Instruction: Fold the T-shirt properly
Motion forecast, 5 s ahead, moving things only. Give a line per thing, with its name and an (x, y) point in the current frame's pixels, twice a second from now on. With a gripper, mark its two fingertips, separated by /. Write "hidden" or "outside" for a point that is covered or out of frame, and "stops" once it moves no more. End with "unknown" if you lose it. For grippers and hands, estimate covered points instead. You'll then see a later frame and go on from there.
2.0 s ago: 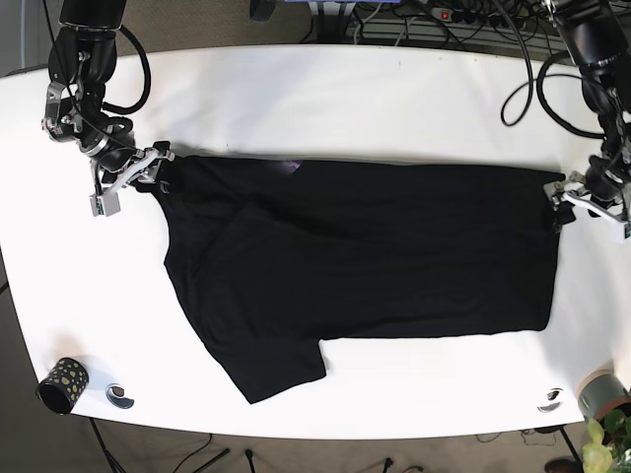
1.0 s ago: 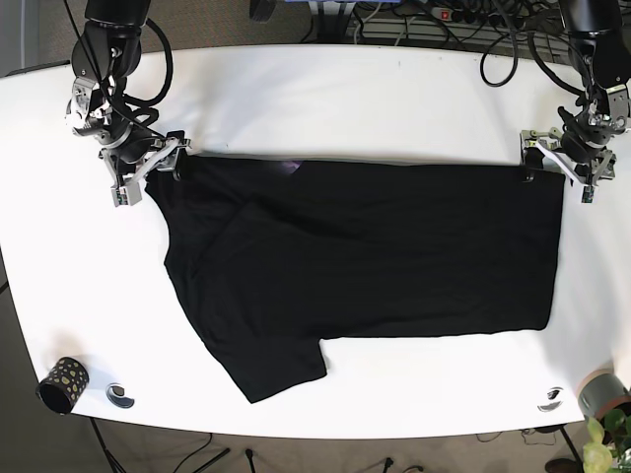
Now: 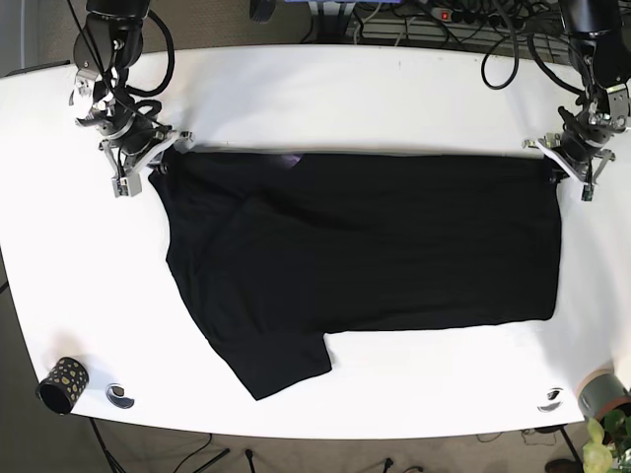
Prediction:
black T-shirt: (355, 247) (356, 215) (357, 183) (357, 170) stops
robot's left gripper: (551, 184)/(548, 184) (568, 141)/(564, 141) (566, 112)/(562, 111) (574, 129)/(536, 115) (581, 179)/(541, 169) (593, 212)/(551, 204) (599, 226)/(559, 225) (598, 236)/(561, 238) (598, 242)/(564, 248) (602, 250)/(568, 257) (588, 256)/(555, 262)
robot's right gripper: (171, 168)/(169, 168) (176, 122)/(174, 122) (172, 81)/(170, 81) (191, 88)/(160, 91) (186, 141)/(156, 143) (184, 187)/(153, 189) (186, 224)/(157, 225) (190, 259)/(162, 259) (199, 279)/(174, 277) (204, 274)/(179, 272) (236, 275)/(212, 274)

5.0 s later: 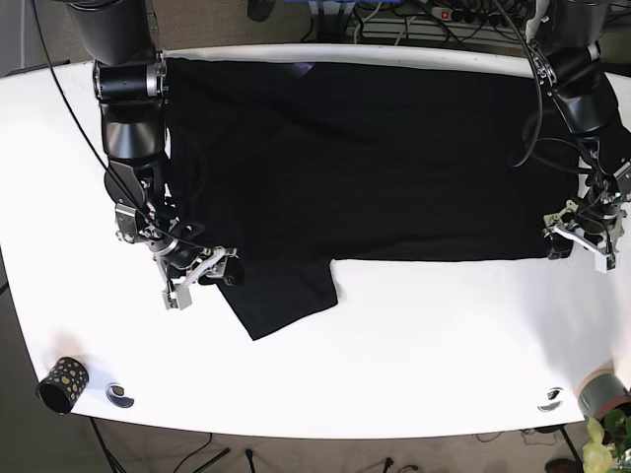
black T-shirt: (357, 170) (357, 170) (357, 170) (358, 170) (363, 156) (364, 137) (364, 122) (364, 116) (364, 114) (363, 117) (355, 166)
robot's left gripper: (588, 256)/(555, 262) (581, 251)/(549, 258) (559, 254)/(558, 254) (554, 258)/(553, 258) (581, 244)/(580, 244) (588, 205)/(587, 205) (585, 161)/(584, 161) (582, 153)/(581, 153) (608, 167)/(567, 159) (574, 140)/(538, 132) (552, 190)/(519, 183)
robot's right gripper: (236, 275)/(212, 274) (242, 275)/(218, 274) (232, 273)/(230, 273) (224, 276)/(223, 277) (207, 259)/(206, 260) (198, 206)/(197, 206) (203, 150)/(202, 151) (209, 123)/(191, 128) (220, 144)/(193, 152) (244, 123)/(216, 133) (223, 185)/(196, 190)

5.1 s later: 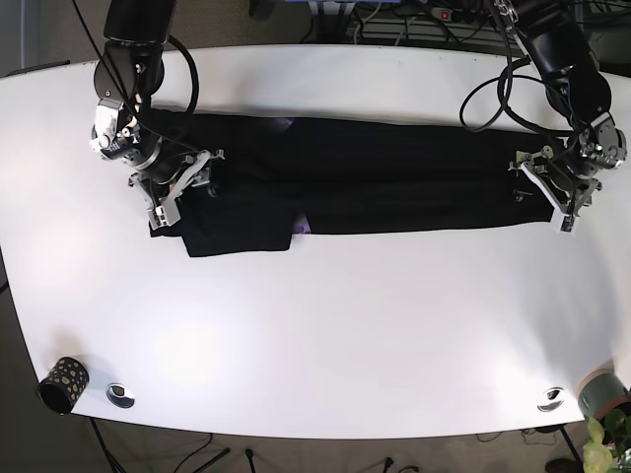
robot's left gripper: (549, 196)/(516, 189) (548, 198)/(515, 190) (548, 199)/(515, 191) (548, 199)/(515, 191) (548, 198)/(515, 190) (548, 199)/(515, 191) (552, 198)/(519, 190) (553, 200)/(520, 192) (557, 215)/(523, 206) (607, 207)/(560, 207) (582, 176)/(541, 180)
robot's right gripper: (215, 192)/(189, 197) (202, 237)/(174, 243) (198, 266)/(172, 268) (214, 248)/(188, 250) (215, 252)/(212, 252) (202, 231)/(201, 232) (188, 195)/(187, 196) (194, 186)/(156, 192) (258, 172)/(221, 184) (258, 167)/(224, 177) (259, 167)/(225, 177)

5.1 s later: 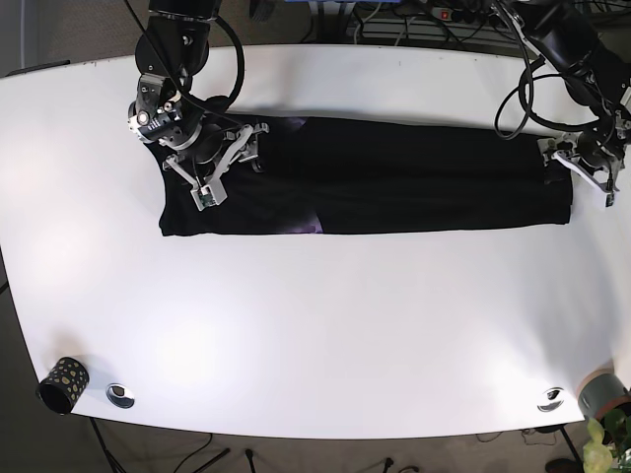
black T-shirt: (355, 175) (355, 175) (352, 176) (335, 177) (311, 176) (307, 175) stops
robot's left gripper: (582, 176)/(540, 181) (567, 190)/(539, 192) (545, 198)/(542, 197) (493, 217)/(489, 214) (378, 210)/(374, 208) (375, 219)/(341, 194) (396, 228)/(366, 200) (398, 203)/(386, 192) (323, 183)/(315, 169) (439, 235)/(425, 226) (473, 188)/(459, 183)
robot's right gripper: (259, 167)/(225, 177) (259, 167)/(224, 177) (259, 167)/(224, 177) (259, 167)/(225, 177) (259, 167)/(224, 177) (260, 167)/(225, 177) (260, 170)/(225, 180) (260, 170)/(225, 180) (260, 170)/(225, 180) (230, 217)/(196, 221) (141, 207)/(120, 198)

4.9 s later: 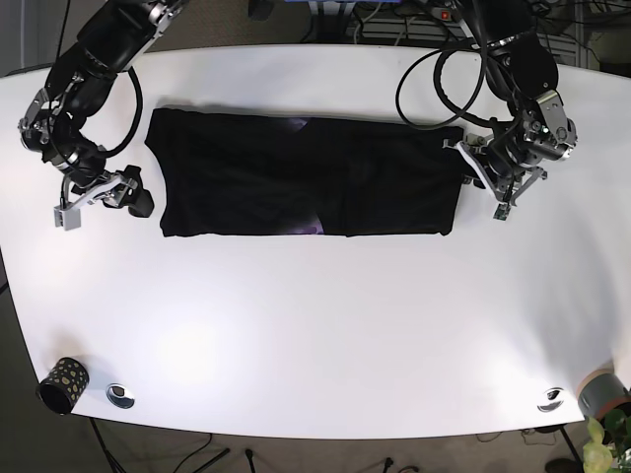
black T-shirt: (307, 175) (302, 177) (297, 179) (279, 182) (241, 187) (249, 189) (249, 189) (248, 186) (247, 183) (258, 182) (272, 180)
robot's left gripper: (474, 191)/(460, 186) (461, 194)/(448, 190) (460, 194)/(447, 190) (433, 196)/(420, 191) (365, 190)/(354, 181) (315, 176)/(305, 166) (315, 176)/(304, 166) (313, 191)/(302, 180) (394, 217)/(382, 207) (381, 253)/(369, 243) (302, 230)/(292, 217)
robot's right gripper: (147, 216)/(123, 208) (155, 186)/(136, 177) (192, 184)/(173, 176) (193, 181)/(189, 179) (155, 203)/(151, 203) (228, 203)/(224, 205) (272, 207)/(233, 224) (288, 202)/(246, 227) (258, 205)/(222, 221) (290, 181)/(285, 184) (230, 238)/(220, 242)

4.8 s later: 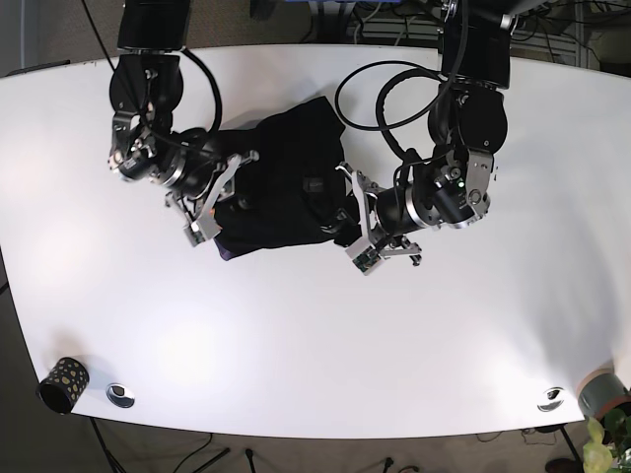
black T-shirt: (272, 181) (272, 179) (285, 184) (299, 190) (335, 182) (398, 164) (412, 163) (423, 163) (427, 167) (468, 171) (546, 174)
robot's left gripper: (339, 243)/(328, 231) (303, 220)/(293, 207) (322, 211)/(313, 201) (343, 247)/(333, 234) (340, 192)/(330, 180) (366, 202)/(355, 190) (439, 212)/(408, 190) (444, 203)/(402, 196) (445, 178)/(402, 176) (467, 169)/(428, 160) (581, 185)/(549, 175)
robot's right gripper: (252, 208)/(245, 210) (232, 251)/(222, 253) (227, 248)/(218, 249) (211, 258)/(200, 261) (225, 225)/(214, 229) (295, 145)/(286, 153) (345, 139)/(336, 149) (312, 180)/(303, 189) (302, 180)/(293, 188) (293, 187)/(284, 196) (291, 193)/(282, 201)

